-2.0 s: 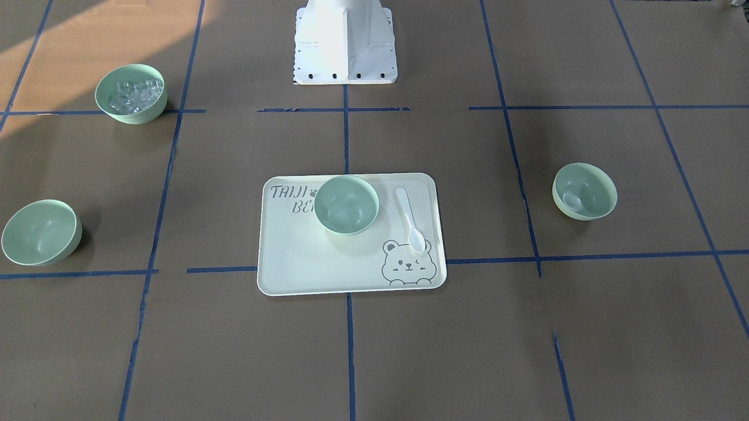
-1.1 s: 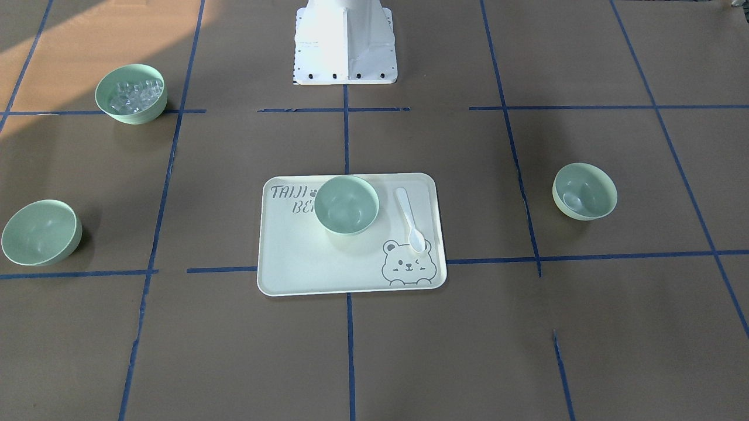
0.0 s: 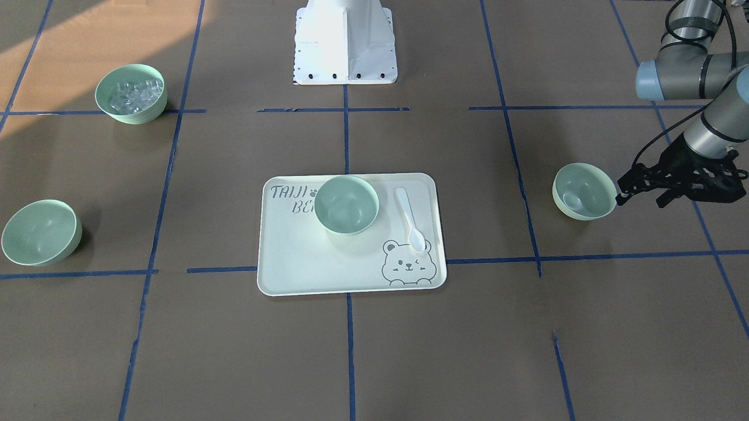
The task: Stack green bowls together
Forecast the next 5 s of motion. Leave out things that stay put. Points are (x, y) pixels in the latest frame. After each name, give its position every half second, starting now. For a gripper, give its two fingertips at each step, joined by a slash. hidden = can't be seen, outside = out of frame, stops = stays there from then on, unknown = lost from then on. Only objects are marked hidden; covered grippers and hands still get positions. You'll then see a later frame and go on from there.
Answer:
pale green bowl: (584, 192) (584, 192) (582, 191) (577, 190) (572, 189) (562, 192) (547, 198) (497, 198) (438, 195) (393, 197) (352, 199)
robot's left gripper: (657, 205)/(619, 203) (630, 205)/(596, 203) (617, 205)/(595, 205) (604, 199)/(602, 199) (603, 190)/(601, 189) (585, 195)/(583, 195) (572, 199)/(570, 199) (539, 200)/(537, 201) (461, 192)/(459, 192) (394, 191)/(392, 192) (379, 194)/(377, 194)
robot's right gripper: outside outside outside outside outside (12, 244)/outside (30, 238)/outside (22, 241)/(15, 242) (11, 233)/(10, 233) (1, 233)/outside (5, 236)/(3, 236)

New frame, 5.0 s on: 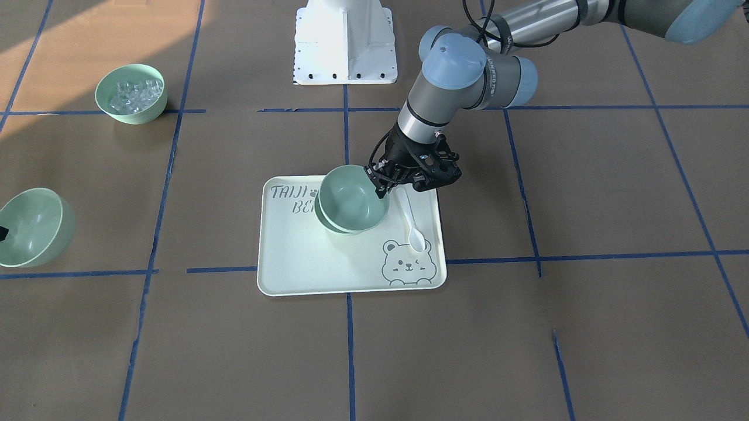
pale green bowl: (35, 227) (41, 226) (75, 222) (175, 211) (273, 200) (321, 191) (342, 193) stops
robot's left gripper: (380, 194)/(378, 195) (371, 189)/(370, 190) (385, 188)/(364, 192) (431, 194)/(391, 201) (505, 205)/(461, 209) (554, 215)/(509, 217) (561, 216)/(516, 218) (562, 217)/(518, 219) (573, 220)/(527, 222) (649, 223)/(599, 221) outside/(702, 196)
robot's right gripper: (4, 236)/(3, 237) (8, 236)/(6, 236) (27, 237)/(25, 237) (129, 227)/(127, 228) (247, 207)/(245, 207) (299, 194)/(297, 194) (312, 194)/(308, 194) (334, 190)/(299, 194) (305, 191)/(260, 194) (196, 181)/(143, 189) (27, 176)/outside

